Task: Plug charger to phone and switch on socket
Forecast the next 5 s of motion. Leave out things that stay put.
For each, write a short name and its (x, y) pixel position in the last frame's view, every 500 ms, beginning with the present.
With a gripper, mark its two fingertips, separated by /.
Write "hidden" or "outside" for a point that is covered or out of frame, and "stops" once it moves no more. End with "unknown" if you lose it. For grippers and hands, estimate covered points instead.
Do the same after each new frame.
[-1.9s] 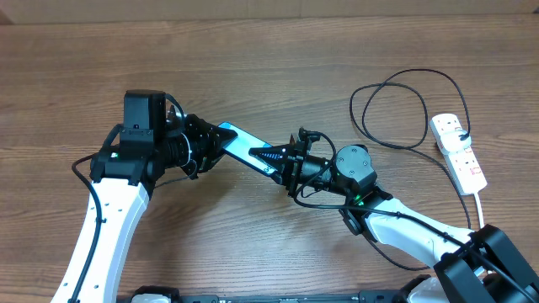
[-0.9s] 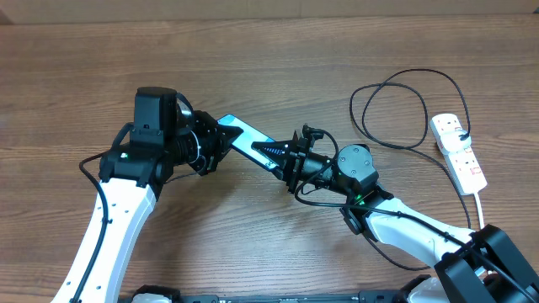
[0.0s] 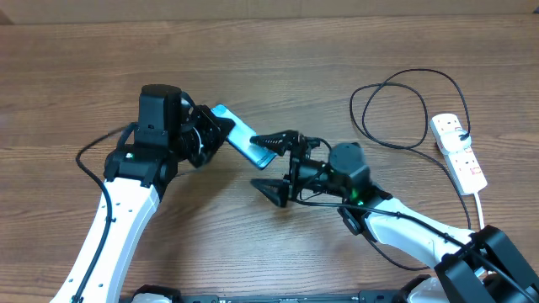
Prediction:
blue-screen smartphone: (242, 136) (227, 173) (250, 161) (269, 151) (265, 146) (267, 138) (266, 118) (265, 110) stops
black charger cable: (408, 151) (408, 151) (408, 151) (408, 151) (407, 152) (401, 155) (391, 157) (385, 158) stops
robot's left gripper: (229, 127)/(229, 127) (219, 158)/(220, 158) (255, 143)/(255, 143) (267, 137)/(267, 137) (262, 134)/(262, 134) (264, 120)/(264, 120) (262, 96)/(262, 96) stops
robot's right gripper: (254, 142)/(254, 180) (293, 156)/(312, 167) (347, 143)/(374, 156) (355, 152)/(378, 162) (363, 162)/(366, 163) (333, 181)/(333, 181) (302, 184)/(302, 184) (286, 171)/(286, 171) (285, 167)/(285, 167) stops

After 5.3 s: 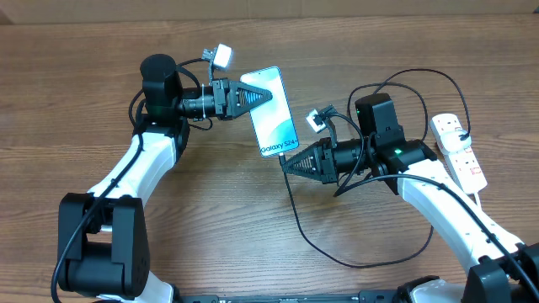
blue-screen smartphone: (269, 112) (269, 117) (267, 118) (265, 119) (264, 119) (266, 119) (268, 119) (267, 120) (267, 122) (270, 135) (263, 161)
black charger cable: (382, 157) (382, 158) (382, 159) (381, 159) (381, 160) (381, 160) (382, 160) (382, 160) (382, 161) (382, 164) (379, 168)
robot's left gripper: (270, 97)/(270, 97) (271, 104)/(271, 104) (267, 102)/(267, 102) (260, 106)/(260, 106) (262, 104)/(262, 104) (263, 103)/(263, 103) (268, 107)/(268, 107) (268, 112)/(268, 112) (269, 114)/(269, 114) (273, 124)/(273, 124) (269, 162)/(269, 162)
robot's right gripper: (285, 167)/(285, 167) (283, 165)/(285, 163) (287, 180)/(298, 175) (286, 192)/(308, 178) (279, 173)/(303, 165) (285, 169)/(291, 167) (286, 169)/(286, 169) (286, 171)/(286, 171) (284, 170)/(285, 170) (277, 161)/(296, 156) (313, 201)/(356, 188)

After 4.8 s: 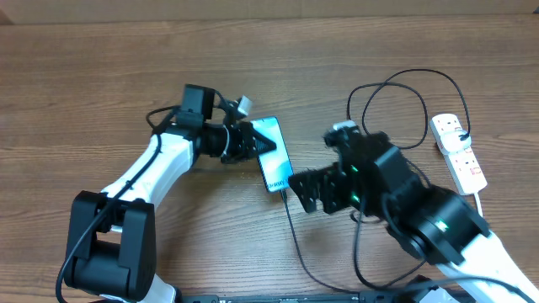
blue-screen smartphone: (272, 154) (250, 171) (243, 178) (250, 181) (252, 174) stops
robot's left gripper: (273, 148)/(273, 148) (250, 164)/(250, 164) (247, 172)/(247, 172) (256, 174)/(256, 174) (252, 169)/(256, 167) (241, 168)/(252, 164) (237, 167)/(249, 162) (231, 164)/(248, 159) (192, 167)/(221, 162) (149, 150)/(206, 152) (124, 200)/(182, 202)
robot's right gripper: (294, 181)/(335, 169) (318, 207)/(361, 196) (319, 206)/(362, 199) (318, 206)/(361, 199) (313, 204)/(356, 198) (312, 203)/(356, 197) (312, 203)/(356, 197) (312, 203)/(356, 197) (314, 194)/(345, 191) (380, 207)/(380, 207) (460, 159)/(460, 159)

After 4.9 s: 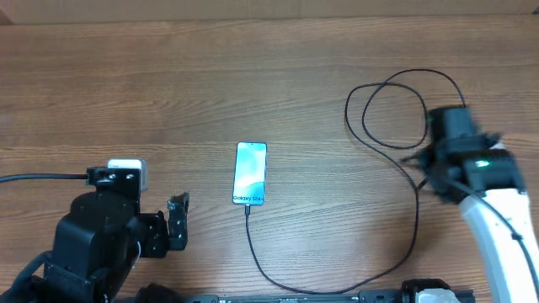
robot's left gripper: (124, 197)/(183, 199) (124, 204)/(182, 206) (124, 203)/(182, 205) (124, 203)/(182, 205) (124, 203)/(182, 205) (124, 203)/(182, 205) (124, 203)/(182, 205) (85, 233)/(147, 223) outside/(111, 292) outside outside
robot's right gripper: (441, 168)/(441, 168) (491, 173)/(491, 173) (508, 138)/(508, 138) (474, 147)/(474, 147) (471, 151)/(471, 151) (471, 151)/(471, 151) (464, 157)/(464, 157) (505, 126)/(505, 126) outside outside outside

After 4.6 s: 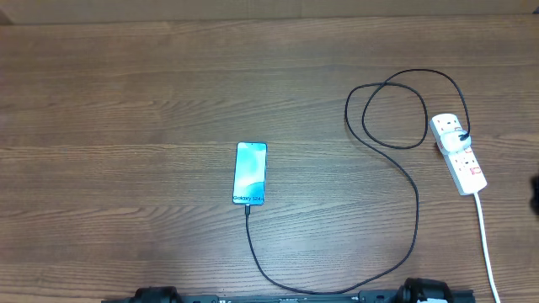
robot's right gripper: outside outside outside outside outside outside outside outside (481, 162)/(480, 177) (452, 161)/(449, 181) (453, 162)/(448, 182)

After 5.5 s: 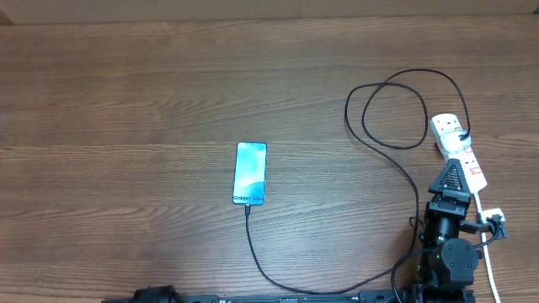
robot's left gripper: outside outside outside outside outside outside outside outside (96, 219)/(147, 206) (136, 180)/(179, 174) (139, 178)/(185, 178)
robot's right gripper: (453, 162)/(448, 182) (453, 162)/(448, 182) (453, 162)/(448, 182) (453, 162)/(448, 181) (455, 161)/(450, 178) (411, 163)/(448, 174) stops

